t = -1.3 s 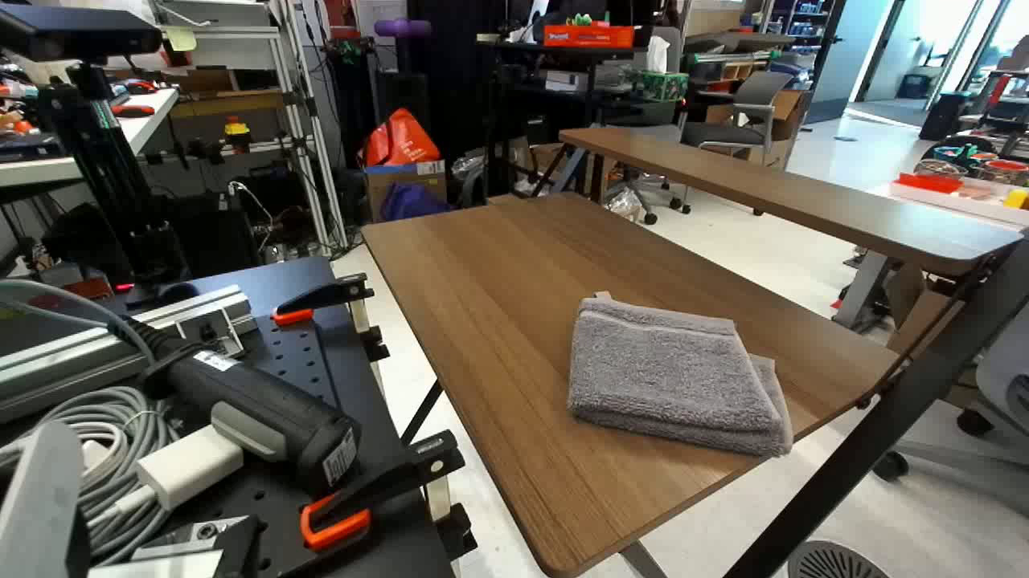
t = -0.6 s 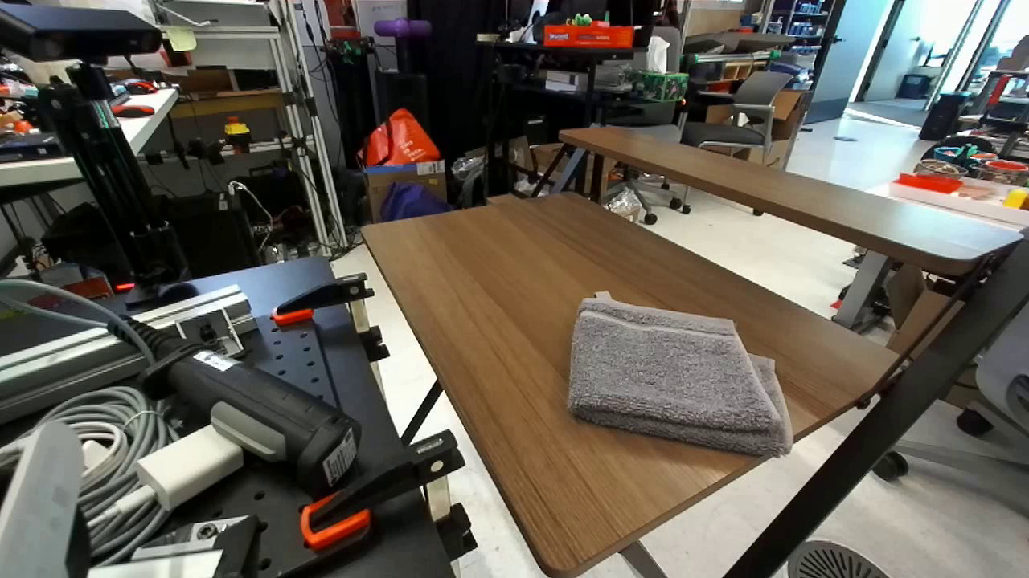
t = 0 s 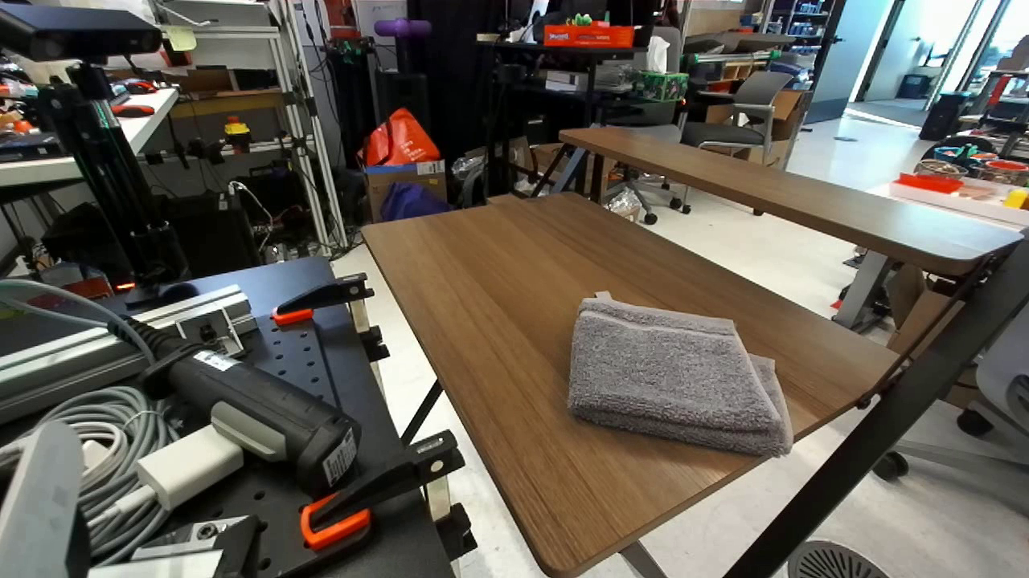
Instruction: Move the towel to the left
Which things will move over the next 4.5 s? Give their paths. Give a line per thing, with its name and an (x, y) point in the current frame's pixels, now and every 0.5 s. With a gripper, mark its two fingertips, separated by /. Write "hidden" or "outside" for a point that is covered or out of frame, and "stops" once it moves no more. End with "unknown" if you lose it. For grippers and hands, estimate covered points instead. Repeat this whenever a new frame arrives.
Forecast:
folded gray towel: (675, 376) (675, 376) (675, 376) (675, 376) (675, 376) (675, 376) (671, 370) (649, 347) (624, 321) (607, 305)
gripper: outside (611, 171)/(590, 102) (689, 263)/(667, 195) (701, 327)/(685, 263) (687, 375)/(677, 313) (673, 392)/(666, 333) (670, 396)/(663, 339) (651, 372)/(645, 321) (624, 342)/(617, 300) (605, 323)/(596, 286)

